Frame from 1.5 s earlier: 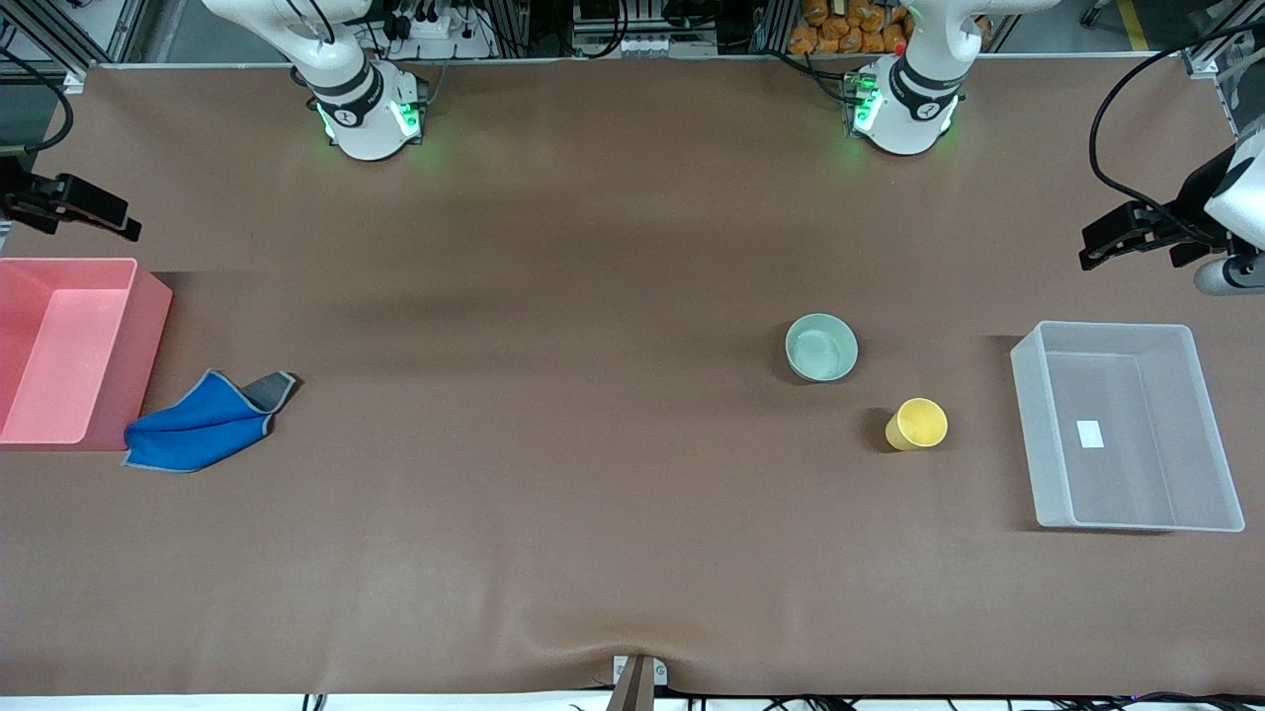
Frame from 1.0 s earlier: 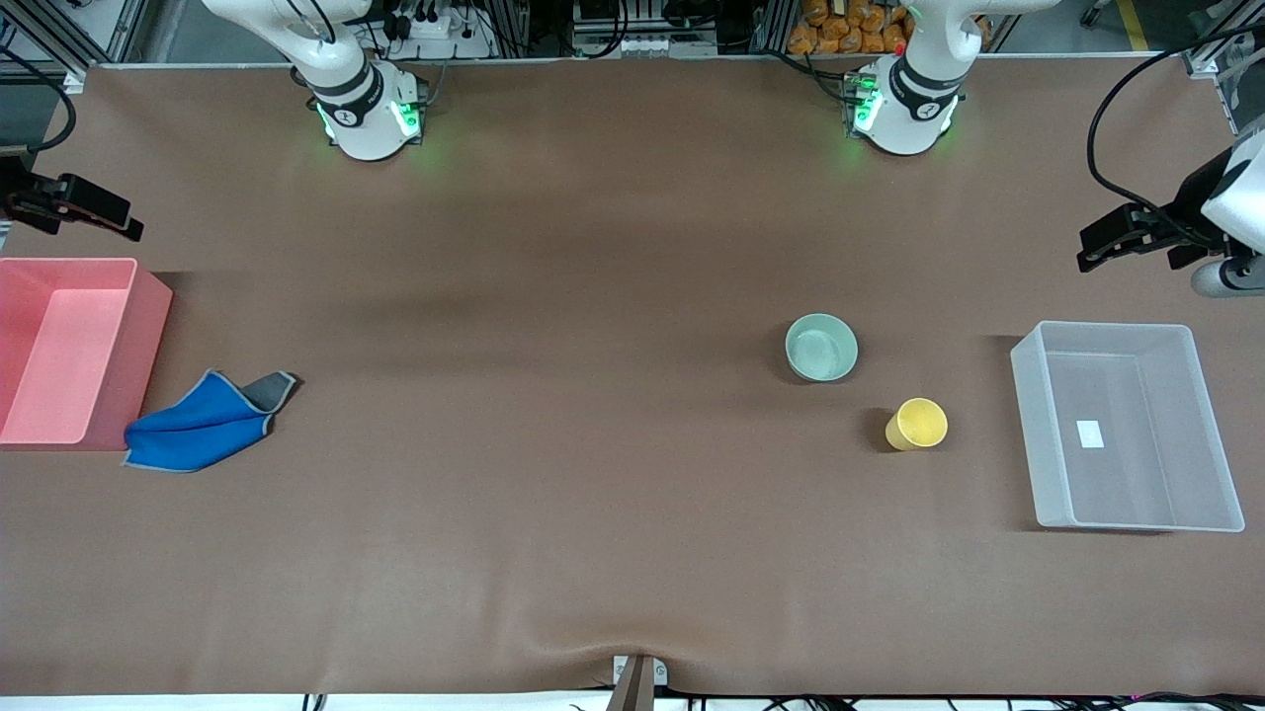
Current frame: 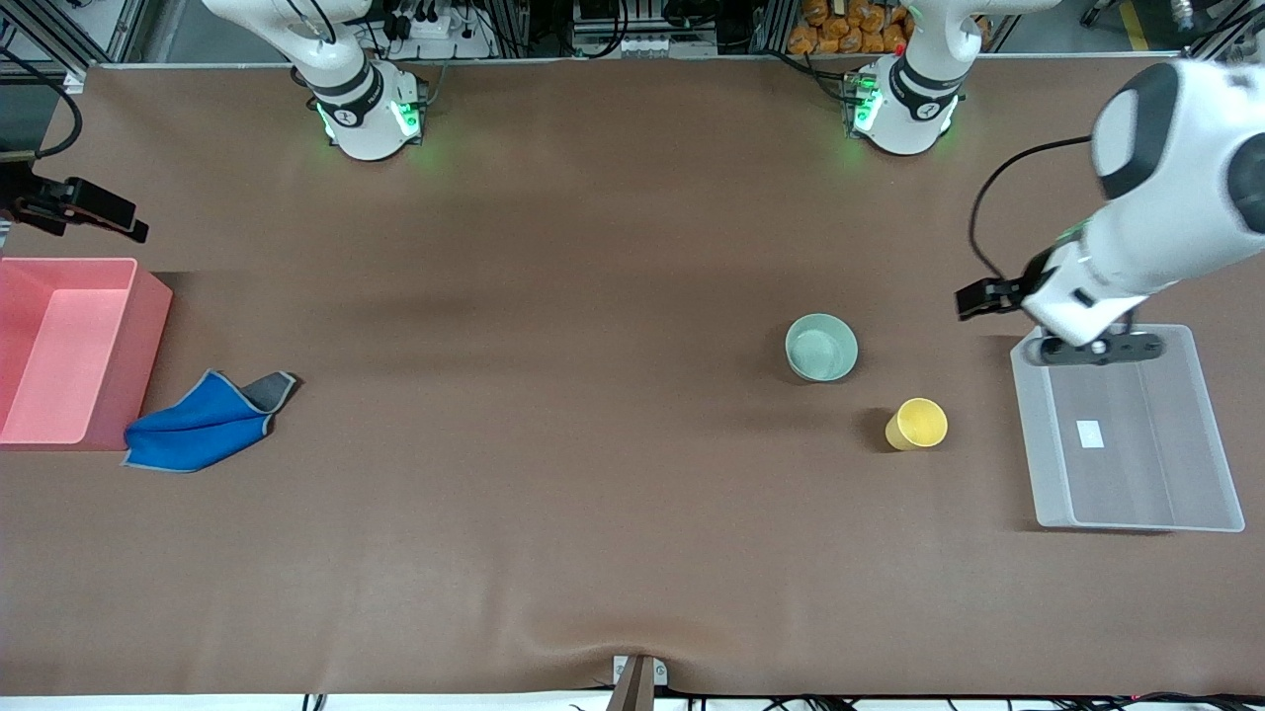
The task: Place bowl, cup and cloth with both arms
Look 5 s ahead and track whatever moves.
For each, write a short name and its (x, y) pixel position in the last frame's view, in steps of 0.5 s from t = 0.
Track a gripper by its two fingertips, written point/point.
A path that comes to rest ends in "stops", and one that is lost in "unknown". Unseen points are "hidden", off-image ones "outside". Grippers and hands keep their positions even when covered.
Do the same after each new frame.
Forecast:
pale green bowl: (820, 348) (820, 348) (820, 348) (820, 348) (831, 348) (895, 348) (961, 348) (1114, 359) (1110, 389) (1095, 395) (1079, 390)
robot's left gripper: (964, 313)/(1031, 311) (889, 329)/(947, 322) (847, 331)/(899, 323) (825, 332)/(864, 325) (838, 340)/(849, 339) (872, 350)/(873, 350) (993, 343)/(995, 343) (1158, 357)/(1160, 357) (1145, 388)/(1146, 388) (1129, 395)/(1130, 395) (1107, 390)/(1108, 390)
robot's right gripper: (66, 228)/(141, 234) (65, 255)/(138, 265) (100, 310)/(166, 321) (140, 357)/(202, 367) (161, 375)/(218, 386) (188, 404)/(244, 406) (217, 425)/(269, 416) (220, 417)/(270, 403) (223, 422)/(270, 404) (229, 416)/(265, 403) (249, 411)/(251, 410)

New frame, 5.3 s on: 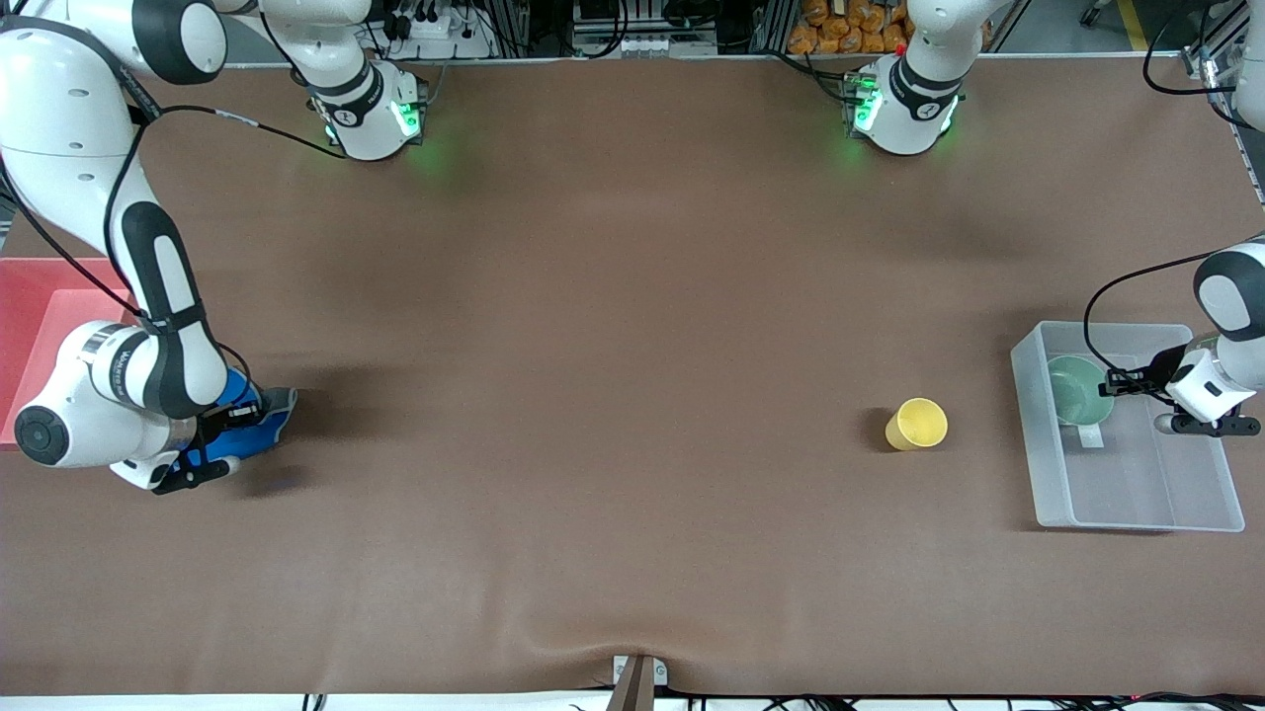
yellow cup: (917, 425) (917, 425) (917, 425) (917, 425) (917, 425) (917, 425) (929, 428) (963, 434) (1059, 433) (1108, 438) (1121, 452)
blue and grey cloth: (225, 423) (231, 439) (165, 425) (93, 409) (21, 393) (10, 345) (24, 330) (35, 343) (28, 372) (46, 385) (55, 391)
robot's left gripper: (1102, 391)/(1109, 391) (1111, 402)/(1156, 405) (1138, 400)/(1201, 405) (1044, 403)/(1103, 401) (958, 419)/(1013, 412) (932, 427)/(981, 417) (939, 421)/(962, 417) (980, 429)/(982, 428) (1096, 425)/(1098, 425) (1187, 414)/(1190, 414) (1150, 451)/(1152, 451)
robot's right gripper: (256, 417)/(257, 416) (230, 426)/(232, 425) (175, 443)/(177, 442) (48, 425)/(51, 424) outside outside outside outside outside (3, 382)/(5, 382) (42, 383)/(58, 378)

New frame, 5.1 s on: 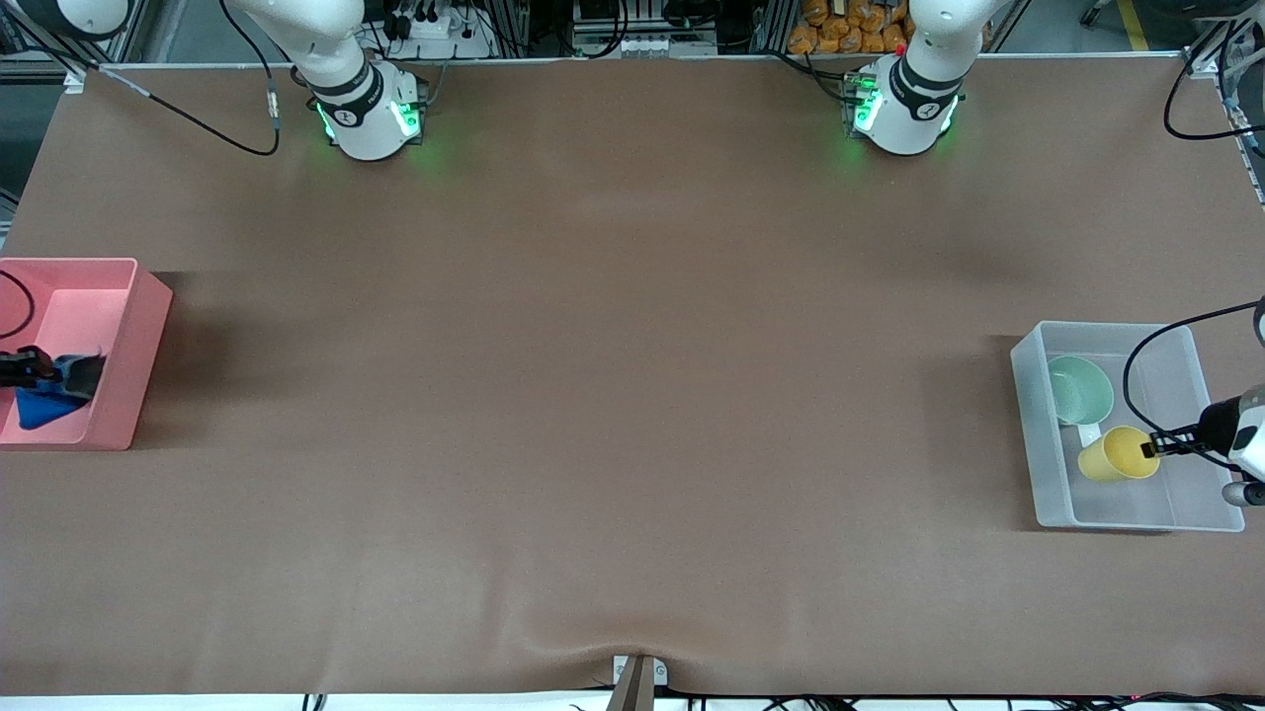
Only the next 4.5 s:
yellow cup: (1119, 454) (1105, 464) stops
robot's left gripper: (1147, 451)/(1149, 451) (1130, 461)/(1132, 461) (1114, 468)/(1124, 467) (1119, 470)/(1165, 470) (1150, 457)/(1215, 456) (1089, 430)/(1163, 424) (1067, 368)/(1144, 359) (1091, 278)/(1176, 269) (1130, 217)/(1219, 212) (1120, 226)/(1206, 224)
robot's right gripper: (34, 383)/(55, 376) outside/(28, 355) (5, 340)/(85, 334) (77, 284)/(155, 283) (53, 250)/(131, 255) (37, 237)/(117, 241) (46, 239)/(127, 241) (59, 243)/(140, 242) stops

